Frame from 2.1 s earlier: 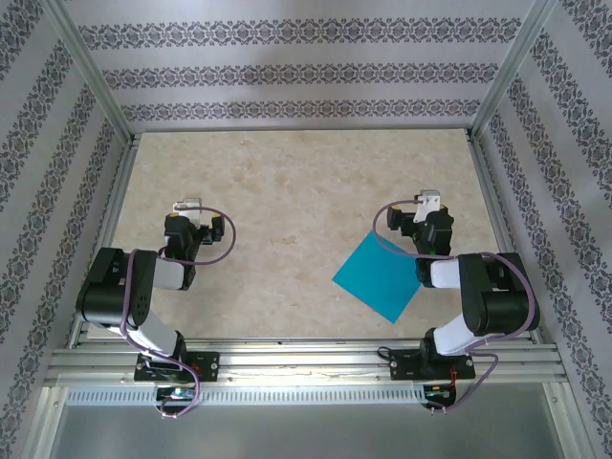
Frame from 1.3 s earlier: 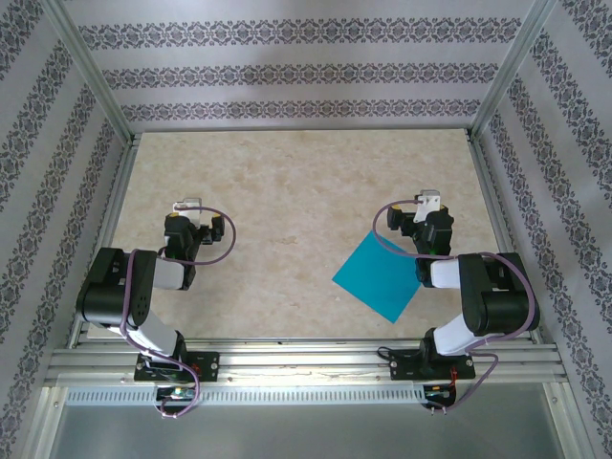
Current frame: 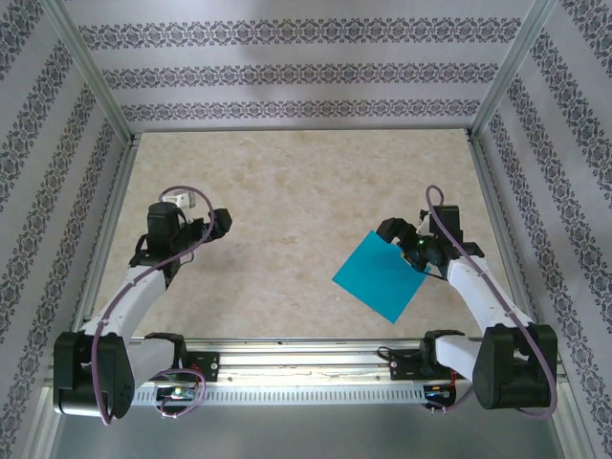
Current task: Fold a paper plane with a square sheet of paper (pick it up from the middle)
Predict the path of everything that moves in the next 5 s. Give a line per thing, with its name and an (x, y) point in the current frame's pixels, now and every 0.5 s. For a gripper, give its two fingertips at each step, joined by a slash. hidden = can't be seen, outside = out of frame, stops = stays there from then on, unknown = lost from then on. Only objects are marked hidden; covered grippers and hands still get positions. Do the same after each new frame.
teal square paper sheet: (382, 274) (382, 274) (342, 267) (310, 261) (308, 260) (299, 253) (285, 247) stops
robot's left gripper: (198, 221)/(226, 214) (216, 232)/(245, 228) (207, 226)/(238, 222) (204, 228)/(235, 223) (209, 223)/(239, 217) (218, 222)/(247, 215) (229, 221)/(258, 216) (249, 221)/(279, 219) (270, 240)/(299, 241) (269, 246)/(298, 247) (270, 249)/(299, 250)
robot's right gripper: (380, 232)/(401, 253) (369, 256)/(395, 274) (326, 250)/(355, 259) (281, 248)/(310, 253) (304, 255)/(332, 263) (293, 243)/(319, 256) (281, 239)/(305, 247) (307, 228)/(330, 238) (331, 227)/(352, 241) (328, 236)/(350, 250) (323, 235)/(343, 248)

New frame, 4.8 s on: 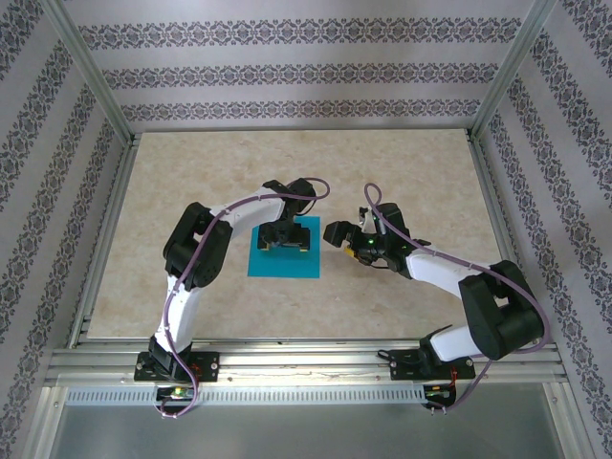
teal square paper sheet: (285, 247) (285, 247) (285, 247) (290, 246) (308, 232) (317, 232) (318, 245) (315, 244) (312, 244) (309, 244) (306, 245)
robot's left gripper: (269, 249)/(299, 250) (269, 250)/(298, 251) (271, 249)/(296, 250) (282, 247)/(298, 247) (293, 236)/(306, 234) (316, 230)/(327, 225) (307, 247)/(316, 241) (298, 253)/(307, 247) (297, 251)/(310, 244) (292, 252)/(308, 245) (288, 251)/(307, 245)
robot's right gripper: (324, 235)/(344, 249) (323, 235)/(343, 248) (323, 235)/(343, 248) (325, 233)/(344, 246) (356, 225)/(376, 241) (373, 228)/(391, 247) (356, 234)/(372, 252) (334, 239)/(347, 251) stops

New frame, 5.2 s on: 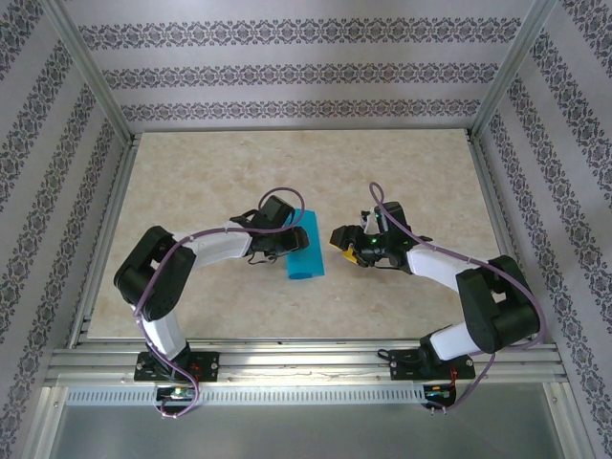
teal square paper sheet: (304, 245) (297, 245) (293, 248) (293, 248) (293, 248) (293, 248) (293, 248) (293, 249) (293, 252) stops
robot's left gripper: (285, 249)/(303, 243) (276, 250)/(293, 245) (272, 253)/(289, 248) (270, 254)/(287, 248) (271, 253)/(288, 249) (271, 254)/(288, 249) (271, 254)/(288, 249) (271, 254)/(288, 249) (276, 249)/(290, 244) stops
robot's right gripper: (329, 242)/(341, 253) (323, 243)/(335, 253) (320, 243)/(332, 253) (319, 243)/(330, 252) (312, 245)/(315, 247) (305, 242)/(305, 243) (302, 244)/(302, 244) (303, 251)/(303, 251) (303, 256)/(303, 256) (304, 257)/(304, 257) (307, 248)/(309, 249)

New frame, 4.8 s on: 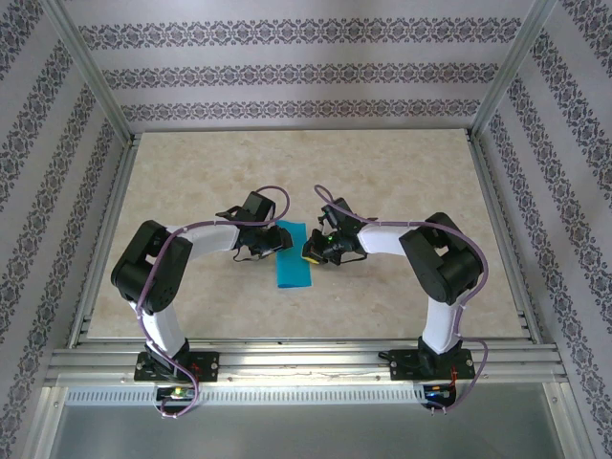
robot's right gripper: (303, 257)/(304, 257) (333, 233)/(336, 235) (336, 240)/(339, 243) (335, 241)/(339, 244) (335, 243)/(338, 246) (334, 245)/(338, 248) (332, 247)/(336, 250) (332, 247)/(336, 250) (331, 245)/(335, 249) (331, 245)/(335, 248) (312, 249)/(312, 249)

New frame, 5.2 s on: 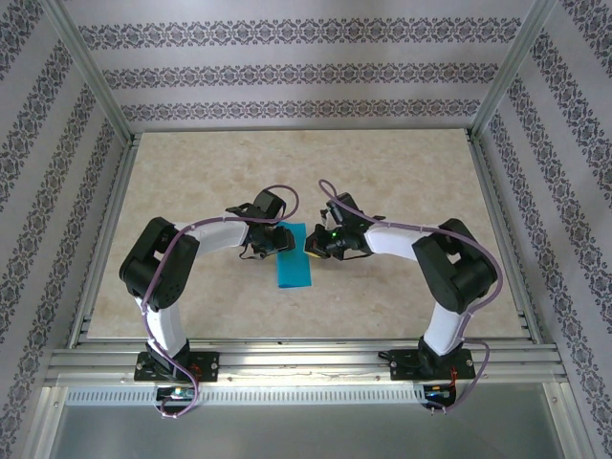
robot's left gripper: (276, 251)/(289, 248) (276, 251)/(289, 248) (277, 251)/(290, 247) (272, 242)/(285, 238) (298, 244)/(299, 243) (292, 258)/(293, 258) (290, 255)/(292, 254) (289, 266)/(291, 265) (290, 260)/(293, 259) (289, 271)/(292, 270) (296, 266)/(297, 265)

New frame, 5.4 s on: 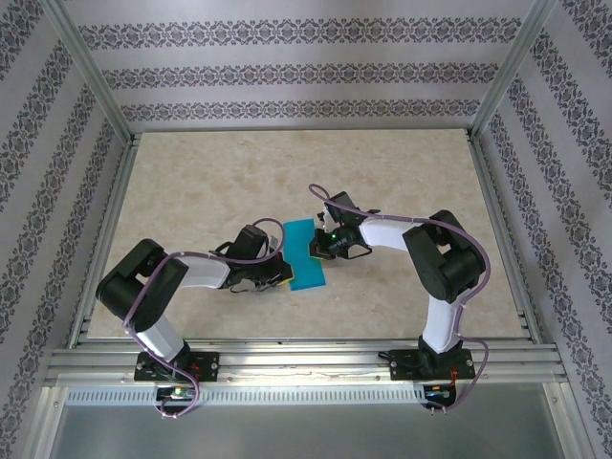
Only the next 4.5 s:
robot's left gripper: (292, 277)/(293, 277) (297, 276)/(297, 275) (294, 285)/(294, 285) (295, 286)/(296, 286) (292, 294)/(293, 293) (292, 256)/(293, 255) (289, 251)/(290, 251) (288, 244)/(290, 243) (287, 243)/(289, 242) (287, 238)/(290, 236)

